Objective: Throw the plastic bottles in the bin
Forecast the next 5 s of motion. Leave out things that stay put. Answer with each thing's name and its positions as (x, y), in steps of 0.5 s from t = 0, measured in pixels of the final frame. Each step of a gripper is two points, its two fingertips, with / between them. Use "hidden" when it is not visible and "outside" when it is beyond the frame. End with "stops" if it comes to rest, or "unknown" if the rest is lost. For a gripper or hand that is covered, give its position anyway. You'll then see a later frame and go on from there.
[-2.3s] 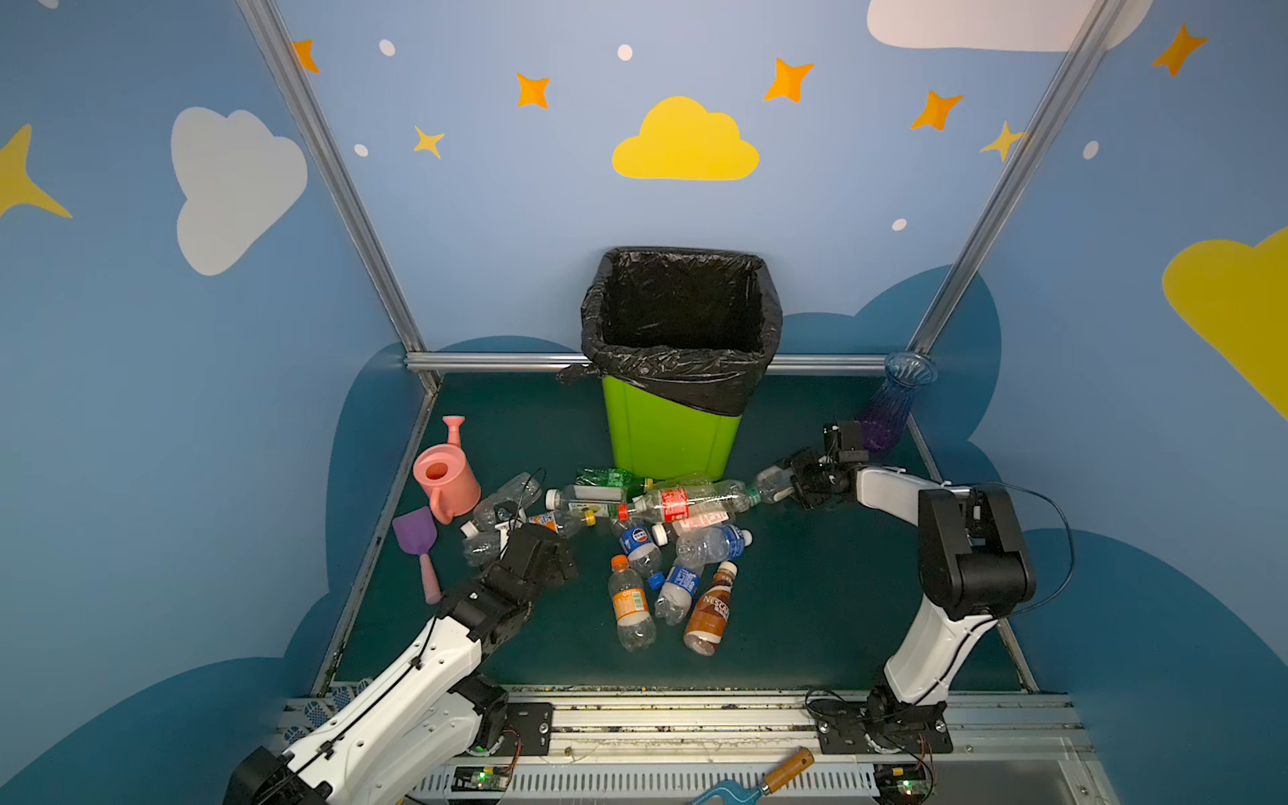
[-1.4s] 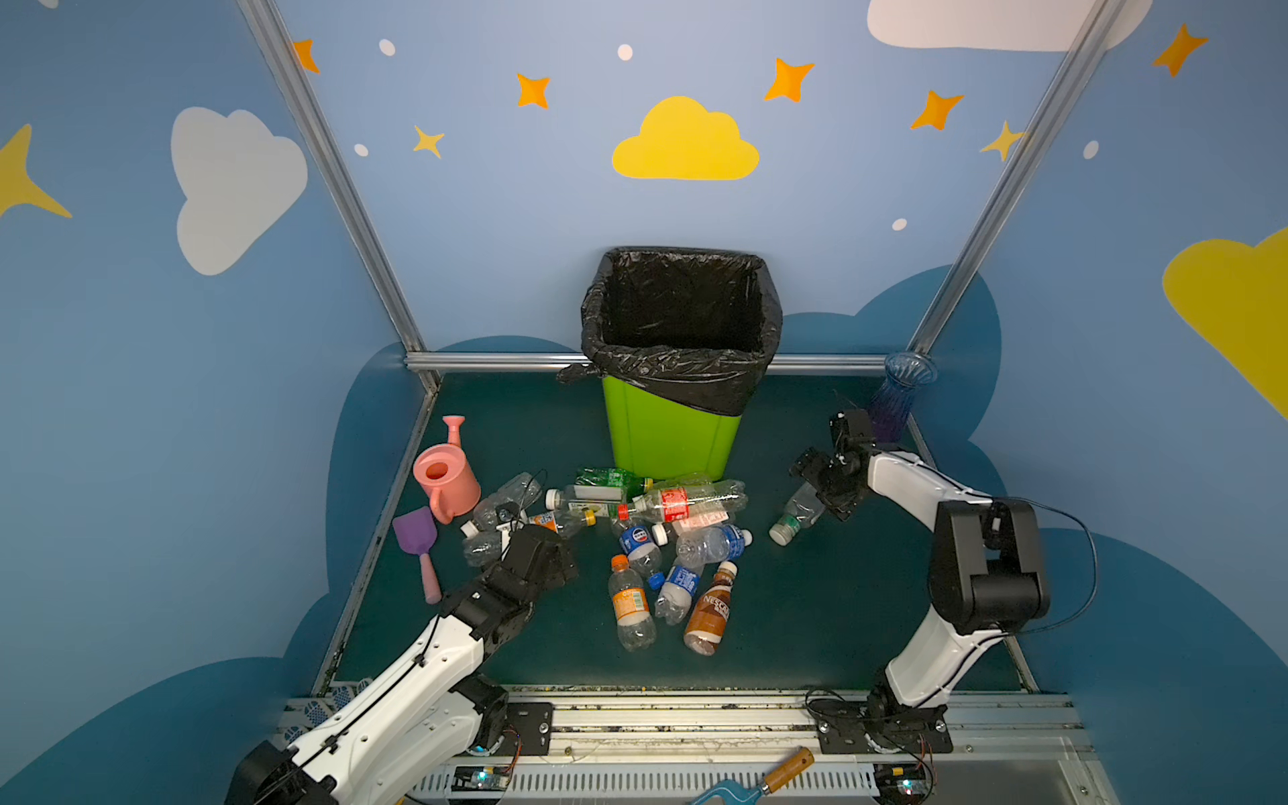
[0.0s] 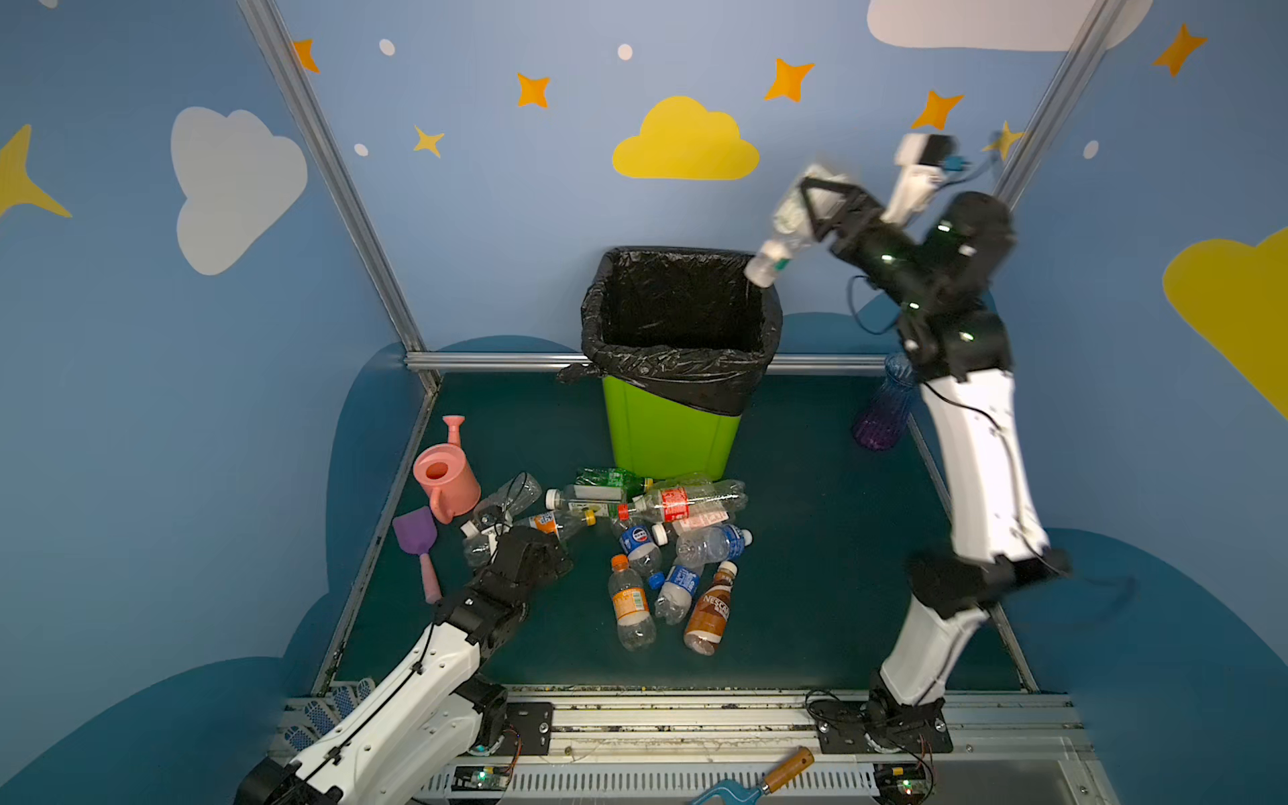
green plastic bottle: hidden (549, 559) (549, 559) hidden hidden (573, 557) (584, 536) (551, 458) (600, 275) hidden hidden
left gripper: (547, 539)/(567, 568) (542, 534)/(563, 559) (549, 533)/(567, 562) (576, 522)/(587, 553) (579, 531)/(587, 568) (575, 543)/(584, 584) (580, 527)/(595, 559) (539, 460)/(574, 470) (582, 281)/(629, 277) (610, 248)/(662, 247) (592, 413)/(622, 420)
right gripper: (803, 183)/(813, 233) (803, 287)/(817, 336) (830, 424)/(847, 465) (838, 478)/(858, 515) (840, 486)/(866, 530) (843, 492)/(872, 542) (849, 493)/(878, 546) (855, 479)/(883, 531) (869, 468)/(890, 520) (866, 470)/(890, 522) (807, 517)/(837, 562)

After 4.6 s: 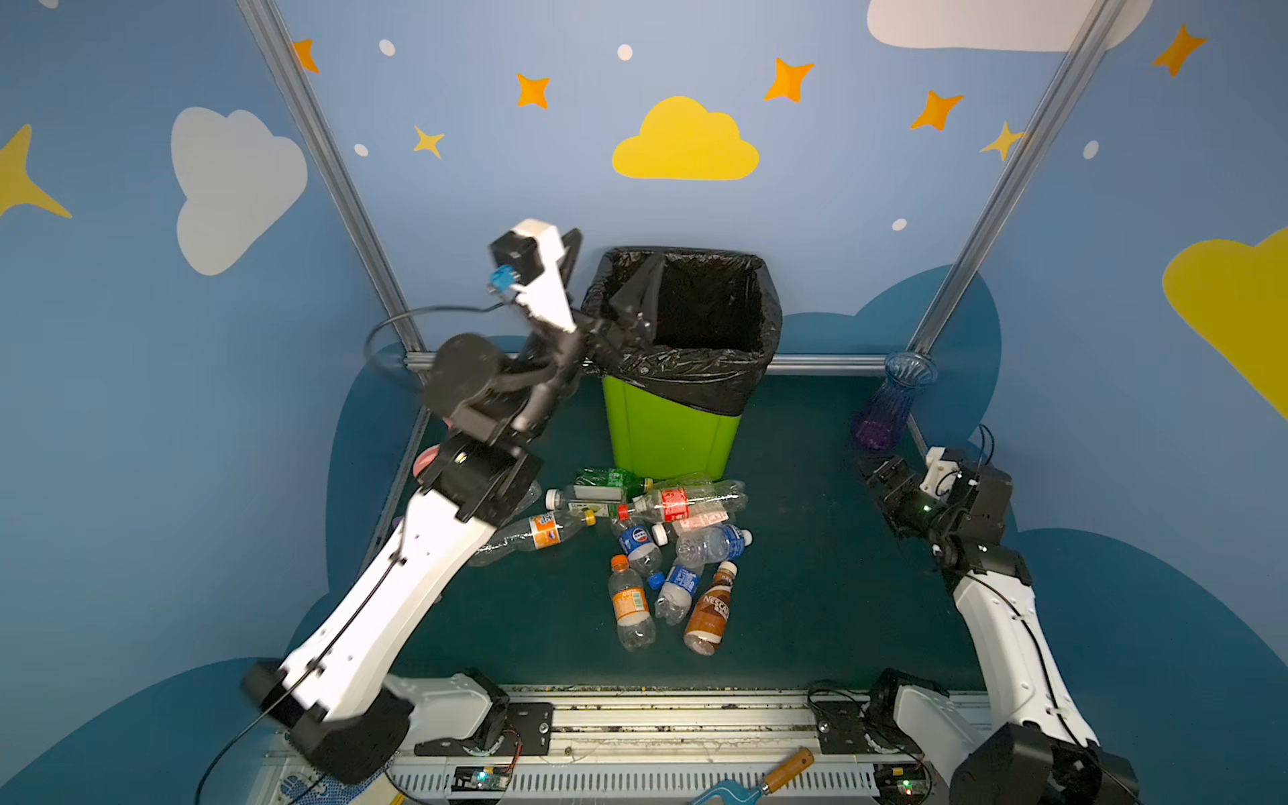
clear bottle with orange cap: (630, 604) (630, 604) (630, 604) (630, 604) (628, 604) (622, 593) (610, 557) (495, 374) hidden hidden hidden
left gripper: (610, 256)/(662, 258) (586, 471)/(608, 479) (589, 536)/(606, 547) (611, 571)/(626, 591) (614, 584)/(640, 597) (609, 583)/(637, 588) (598, 549)/(622, 559) (469, 382)/(517, 370) (690, 306)/(724, 302) (614, 407)/(646, 389) (580, 503)/(600, 501)
right gripper: (863, 471)/(889, 523) (787, 533)/(817, 576) (769, 539)/(801, 580) (764, 528)/(801, 573) (768, 527)/(804, 576) (770, 526)/(806, 576) (775, 527)/(809, 576) (803, 495)/(837, 549) (817, 501)/(849, 553) (771, 554)/(803, 594) (724, 588)/(743, 618)

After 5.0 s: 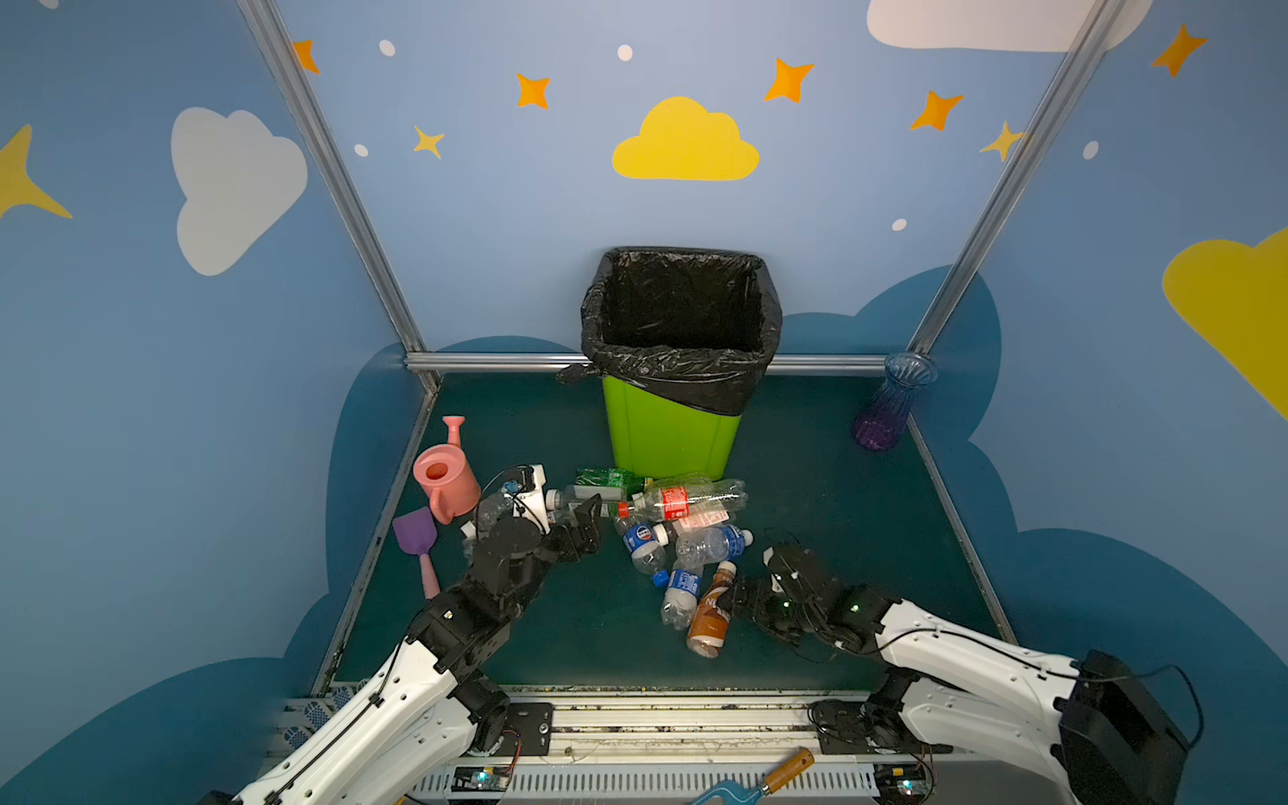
brown coffee bottle: (712, 612) (711, 612) (720, 612) (790, 557) (967, 364) (670, 320) hidden hidden hidden hidden hidden
left gripper: (580, 503)/(600, 501) (570, 528)/(585, 547) (567, 538)/(581, 568) (562, 540)/(576, 570) (569, 545)/(583, 575) (585, 544)/(595, 576) (610, 559)/(620, 589) (646, 554)/(654, 587) (682, 549)/(689, 585) (674, 543)/(679, 581) (649, 540)/(653, 578)
right gripper: (724, 588)/(743, 618) (710, 585)/(728, 619) (719, 587)/(736, 621) (795, 540)/(803, 581) (962, 345)/(958, 403) (700, 271)/(710, 316) (805, 283)/(814, 346) (792, 397)/(809, 455) (778, 512)/(803, 564) (761, 549)/(785, 602) (743, 539)/(763, 591)

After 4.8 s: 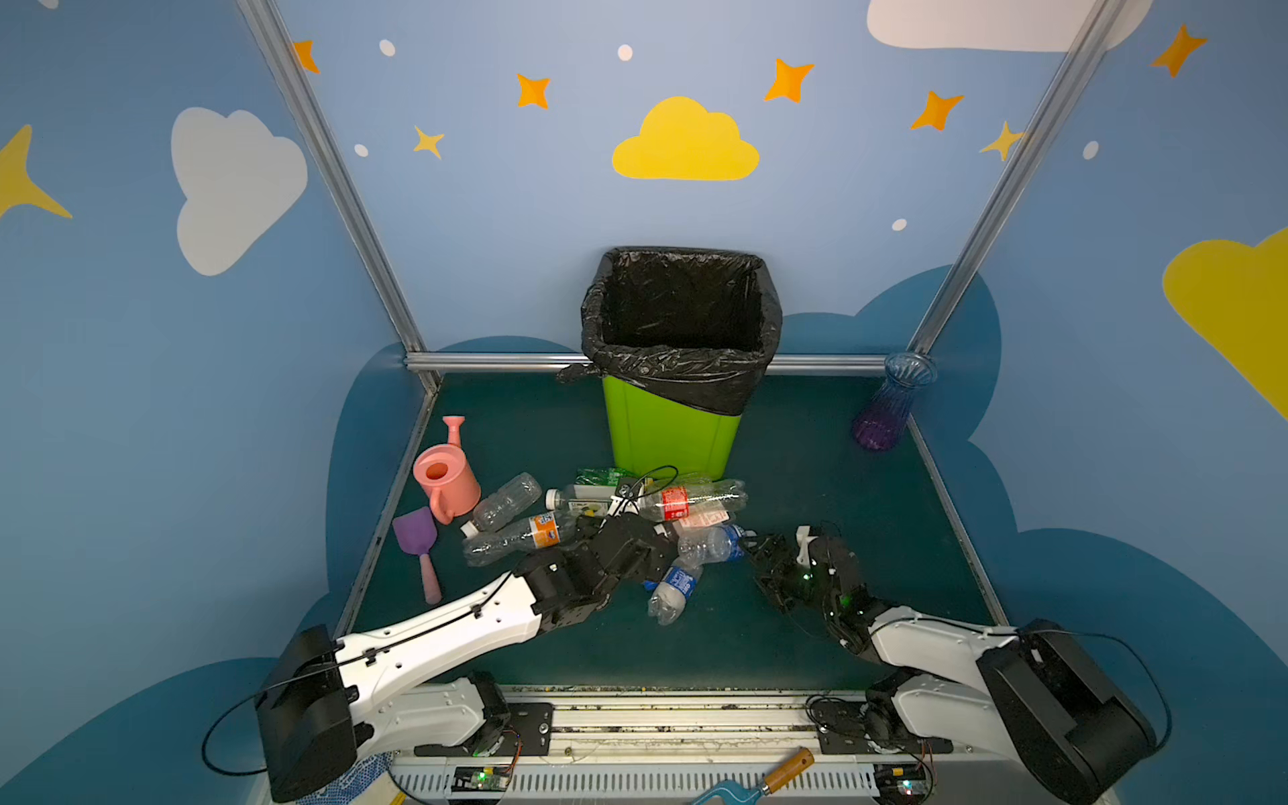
blue-label bottle with white cap: (717, 543) (715, 543) (713, 542) (719, 540) (745, 528) (838, 451) (856, 313) (735, 252) hidden hidden hidden
left gripper: (652, 539)/(656, 578) (645, 541)/(650, 579) (637, 543)/(643, 581) (630, 543)/(637, 581) (625, 543)/(633, 579) (614, 540)/(621, 576) (592, 538)/(599, 573) (578, 542)/(586, 575) (573, 548)/(583, 582) (578, 553)/(588, 588) (571, 561)/(581, 594)
right gripper: (749, 541)/(769, 596) (736, 535)/(754, 585) (723, 528)/(739, 574) (724, 523)/(740, 567) (749, 511)/(765, 553) (830, 441)/(845, 488) (843, 303)/(854, 355) (763, 240)/(779, 295) (791, 342)/(803, 400) (731, 561)/(728, 596) (688, 561)/(686, 596)

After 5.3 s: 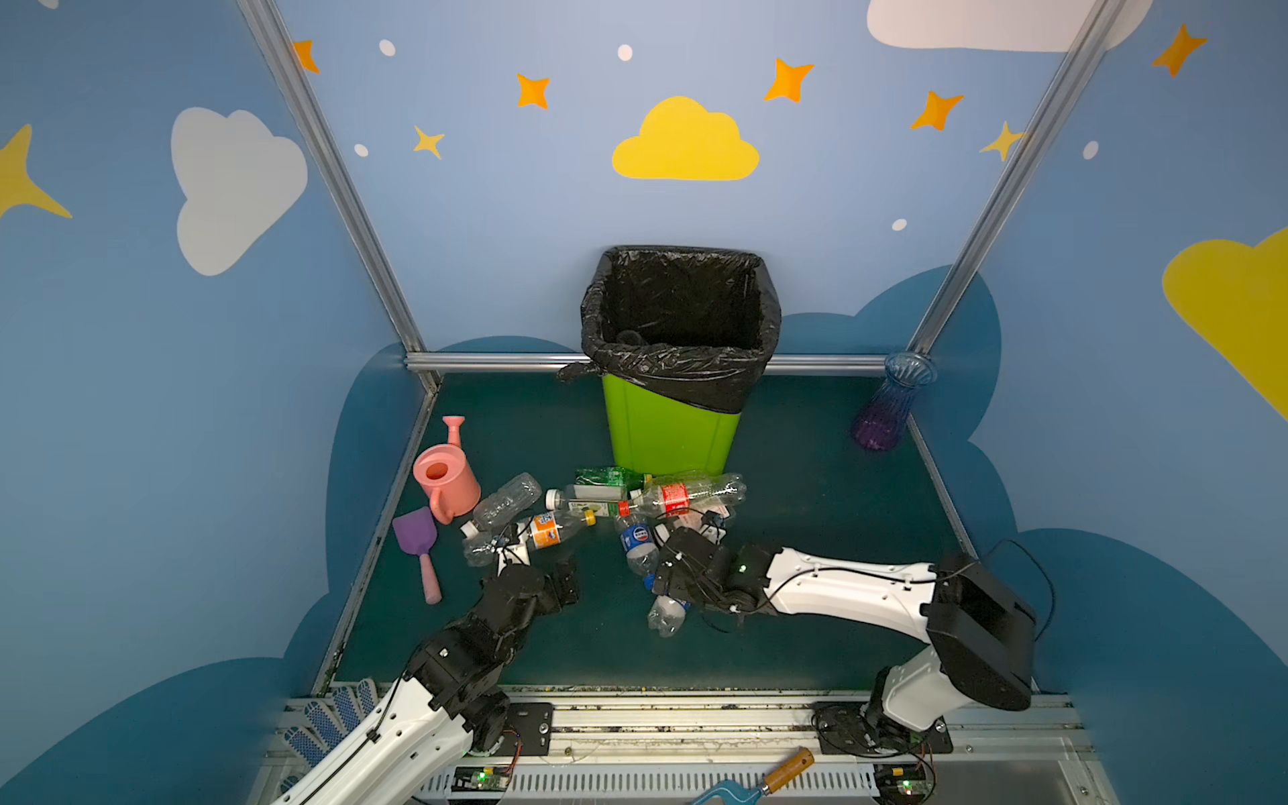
water bottle with blue cap: (676, 596) (690, 600) (706, 586) (751, 387) (777, 233) hidden hidden hidden hidden hidden hidden
left gripper: (567, 566)/(578, 598) (566, 564)/(576, 598) (561, 559)/(574, 592) (551, 535)/(564, 567) (558, 512)/(571, 544) (609, 504)/(620, 535) (660, 496)/(669, 527) (698, 499)/(704, 528) (710, 501)/(718, 530) (697, 493)/(711, 523) (691, 494)/(707, 522)
right gripper: (662, 561)/(660, 596) (676, 570)/(687, 604) (692, 557)/(702, 590) (731, 362)/(740, 411) (758, 215)/(768, 275) (786, 324)/(807, 380) (814, 433)/(846, 485) (836, 488)/(871, 543) (848, 502)/(881, 563) (851, 508)/(880, 570) (857, 509)/(885, 574)

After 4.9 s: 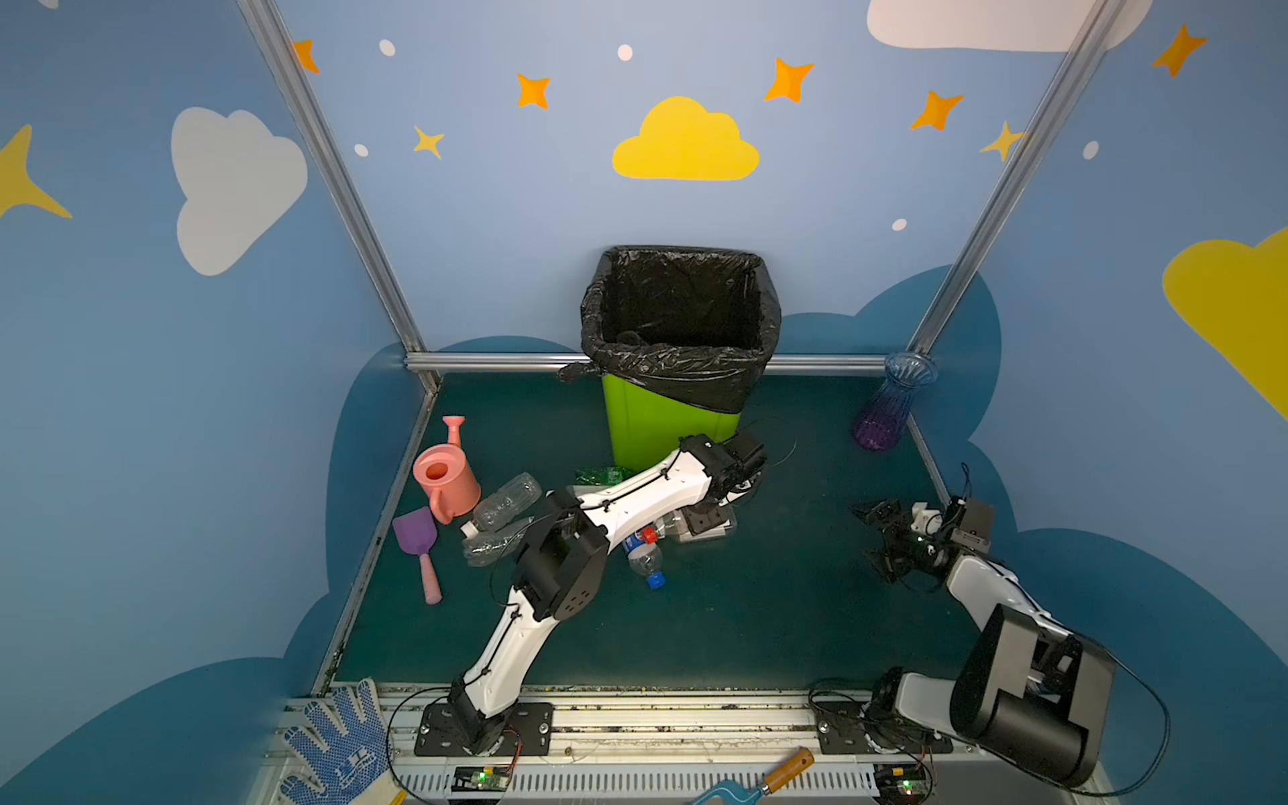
large bottle with red label: (700, 501) (706, 497) (769, 334) (700, 157) hidden hidden hidden hidden hidden hidden hidden
left gripper: (690, 495)/(706, 523) (696, 491)/(710, 519) (721, 354)/(749, 382) (682, 237)/(731, 234) (703, 301)/(739, 296) (605, 361)/(639, 339) (519, 491)/(541, 485) (500, 513)/(523, 534) stops
right gripper: (855, 509)/(883, 574) (863, 509)/(889, 576) (867, 503)/(893, 570) (870, 494)/(894, 561) (868, 491)/(893, 562) (837, 500)/(866, 563) (742, 500)/(777, 549) (651, 500)/(663, 534) (621, 526)/(656, 546) (618, 545)/(656, 549) (622, 535)/(656, 533)

